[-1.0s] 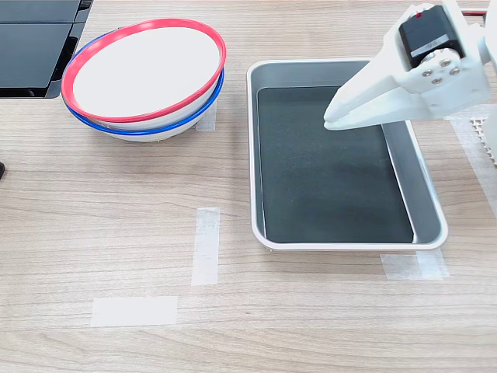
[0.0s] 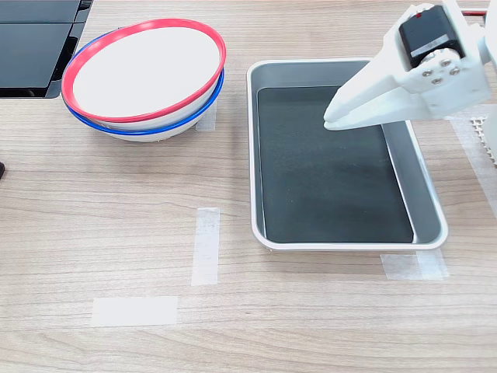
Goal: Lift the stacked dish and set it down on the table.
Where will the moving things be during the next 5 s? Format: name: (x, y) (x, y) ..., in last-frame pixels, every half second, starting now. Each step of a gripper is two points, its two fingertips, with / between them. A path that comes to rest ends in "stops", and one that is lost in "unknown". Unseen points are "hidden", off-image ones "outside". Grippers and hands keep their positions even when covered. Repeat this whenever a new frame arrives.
white bowl with red rim: (144, 74) (144, 74) (144, 74) (142, 73) (140, 72) (115, 53) (97, 123) (106, 218) (110, 226) stops
white robot gripper: (325, 118)/(325, 126) (345, 151)/(346, 154) (285, 67)/(306, 77) (249, 62)/(266, 74) (212, 57)/(225, 71) (192, 35)/(204, 51) (178, 86)/(195, 97) (181, 168)/(203, 171) (200, 176)/(227, 171) (235, 127)/(270, 123) (289, 119)/(302, 123)

